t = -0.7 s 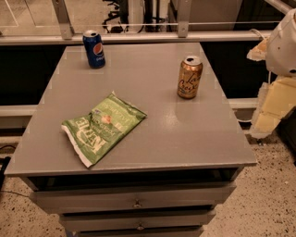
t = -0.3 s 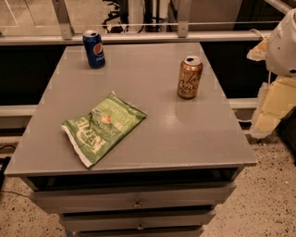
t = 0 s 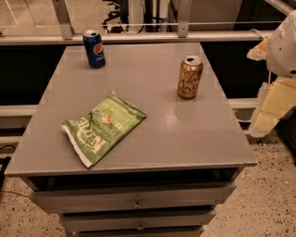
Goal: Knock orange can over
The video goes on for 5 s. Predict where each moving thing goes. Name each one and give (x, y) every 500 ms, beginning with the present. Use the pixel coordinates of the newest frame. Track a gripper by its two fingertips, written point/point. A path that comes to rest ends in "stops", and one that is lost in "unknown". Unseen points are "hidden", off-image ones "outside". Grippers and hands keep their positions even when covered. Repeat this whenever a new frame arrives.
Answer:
orange LaCroix can: (190, 77) (190, 77) (190, 77) (190, 77) (190, 77) (190, 77) (180, 81) (165, 87) (151, 92) (152, 90) (151, 87)
robot gripper: (256, 134)/(248, 56) (239, 125)/(241, 57) (220, 115)/(231, 56) (203, 106)/(220, 56) (193, 100)/(209, 58) (186, 99)/(195, 56) (186, 99)/(187, 55) (190, 100)/(182, 54) (193, 101)/(177, 53) (196, 105)/(179, 56) (199, 105)/(184, 55)

